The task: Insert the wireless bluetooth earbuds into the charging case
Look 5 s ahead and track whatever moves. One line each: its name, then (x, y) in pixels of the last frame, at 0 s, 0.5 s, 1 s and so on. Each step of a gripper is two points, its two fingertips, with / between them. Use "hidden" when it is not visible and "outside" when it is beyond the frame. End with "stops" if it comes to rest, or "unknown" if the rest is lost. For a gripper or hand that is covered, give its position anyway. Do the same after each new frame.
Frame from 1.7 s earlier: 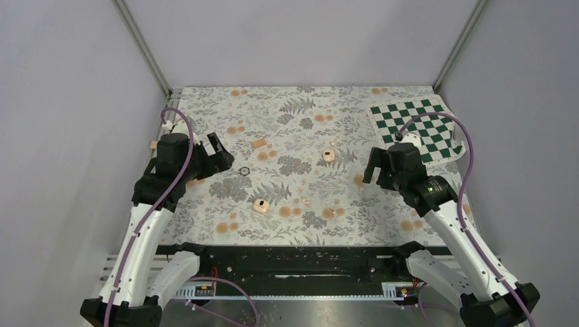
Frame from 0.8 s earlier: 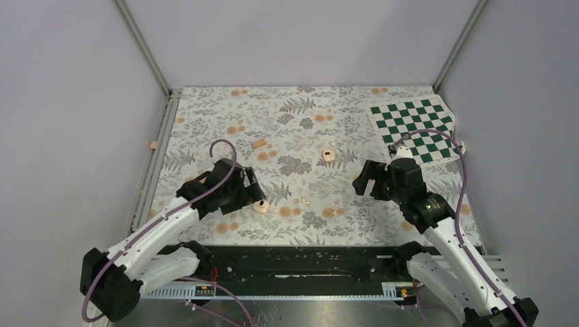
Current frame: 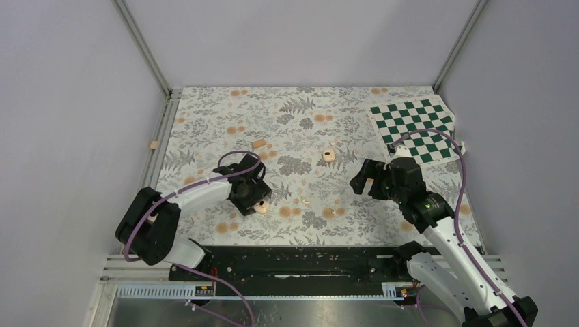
pink charging case: (261, 206) (267, 202) (271, 200) (271, 200) (275, 197) (287, 188) (297, 182) (296, 181) (296, 180) (305, 175) (313, 166)
robot's left gripper: (255, 210)/(268, 198) (266, 194)/(272, 190) (265, 176)/(285, 164) (260, 203)/(278, 194) (267, 203)/(276, 198) (289, 185)/(298, 179) (296, 185)/(305, 178) (297, 185)/(305, 177) (293, 186)/(308, 173) (286, 186)/(304, 169) (285, 171)/(294, 161)
robot's right gripper: (351, 182)/(374, 185) (346, 180)/(366, 185) (317, 182)/(331, 187) (322, 184)/(339, 189) (324, 185)/(340, 190) (310, 182)/(324, 185) (300, 186)/(312, 188) (299, 181)/(309, 183) (298, 179)/(303, 181) (304, 179)/(308, 181) (313, 166)/(315, 168)

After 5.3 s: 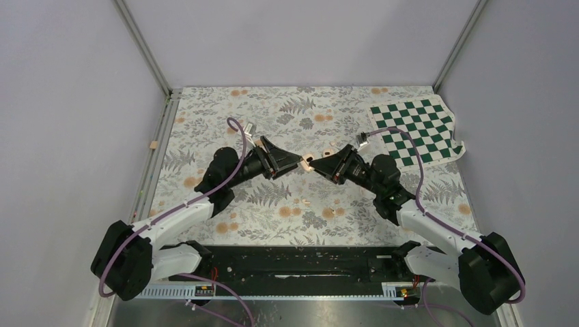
pink charging case: (308, 163) (308, 159) (307, 159) (307, 159) (304, 160) (303, 161) (302, 163) (300, 169) (292, 176) stops
robot's left gripper: (297, 164)/(302, 157) (305, 164)/(306, 159) (306, 163)/(306, 160) (307, 165)/(307, 163) (303, 165)/(304, 164) (302, 166)/(303, 164) (301, 167)/(302, 165) (299, 173)/(300, 172) (288, 181)/(290, 181) stops
robot's right gripper: (310, 162)/(311, 165) (309, 158)/(309, 161) (309, 158)/(309, 161) (310, 161)/(311, 163) (307, 160)/(307, 163) (308, 159)/(307, 168) (310, 161)/(311, 170) (315, 168)/(320, 177) (342, 208)/(354, 209) (337, 216)/(349, 213) (334, 214)/(345, 210)

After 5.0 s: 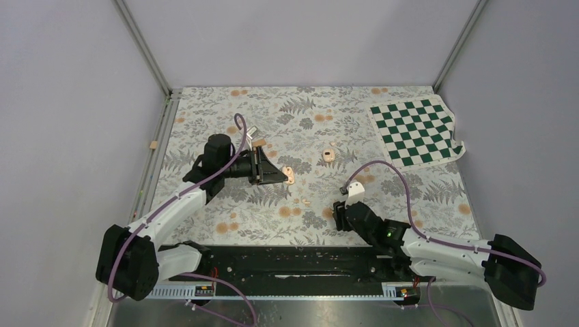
pink earbud: (334, 211) (334, 211) (334, 211) (334, 211) (333, 208) (323, 193) (323, 192) (323, 192) (323, 192) (323, 192) hidden
robot's right gripper: (333, 214)/(345, 209) (330, 214)/(339, 210) (329, 212)/(339, 208) (333, 212)/(339, 210) (335, 212)/(335, 212) (334, 201)/(336, 200) (324, 195)/(333, 191) (322, 197)/(329, 194) (320, 194)/(325, 192) (318, 193)/(327, 188) (313, 194)/(323, 189)

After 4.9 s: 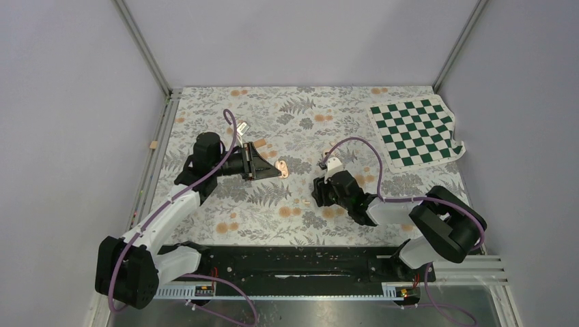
pink charging case: (281, 169) (281, 169) (281, 169) (281, 169) (281, 169) (281, 169) (286, 175) (293, 186) (298, 190) stops
robot's left gripper: (279, 173)/(281, 172) (279, 173)/(280, 172) (279, 173)/(280, 172) (279, 172)/(281, 172) (279, 172)/(281, 172) (279, 172)/(281, 171) (280, 180)/(282, 179) (290, 193)/(291, 193) (296, 189)/(298, 190) stops
robot's right gripper: (313, 193)/(323, 188) (313, 195)/(323, 191) (316, 191)/(324, 188) (318, 192)/(325, 188) (319, 193)/(325, 190) (321, 193)/(324, 191) (326, 195)/(329, 193) (327, 190)/(330, 188) (324, 189)/(327, 187) (313, 189)/(316, 187) (308, 189)/(311, 188)

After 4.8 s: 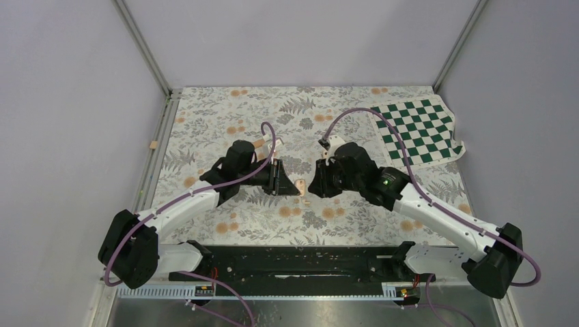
pink charging case: (300, 188) (300, 190) (300, 191) (301, 192) (303, 191) (305, 189) (304, 184) (300, 176) (292, 170) (285, 161) (288, 162)
pink earbud: hidden hidden hidden hidden hidden hidden hidden (308, 171) (309, 168) (302, 165) (297, 165)
robot's left gripper: (297, 191)/(299, 192) (298, 194)/(300, 195) (298, 195)/(300, 196) (299, 195)/(300, 196) (302, 195)/(303, 196) (302, 193)/(304, 193) (303, 186)/(304, 186) (298, 180)/(300, 181) (291, 176)/(292, 177) (285, 166)/(286, 168) (287, 167)/(289, 168)
robot's right gripper: (309, 189)/(312, 188) (306, 187)/(309, 186) (305, 188)/(308, 186) (305, 188)/(308, 187) (306, 188)/(309, 187) (308, 184)/(311, 184) (307, 175)/(310, 176) (306, 169)/(309, 171) (308, 164)/(310, 167) (301, 160)/(302, 164) (297, 161)/(297, 165)

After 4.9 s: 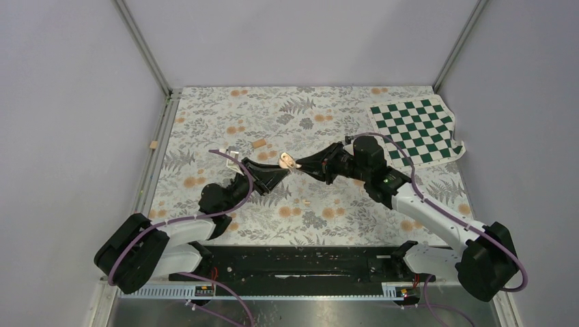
pink charging case: (288, 162) (288, 162) (288, 163) (290, 169) (293, 175) (297, 181) stops
pink earbud: (298, 165) (296, 162) (294, 159) (298, 169) (302, 179) stops
robot's left gripper: (287, 167)/(289, 168) (288, 167)/(289, 169) (289, 168)/(290, 169) (289, 169)/(291, 170) (293, 181)/(294, 182) (298, 188)/(299, 189) stops
robot's right gripper: (297, 161)/(298, 165) (295, 157)/(295, 161) (294, 155)/(294, 159) (292, 157)/(292, 161) (302, 175)/(302, 179) stops

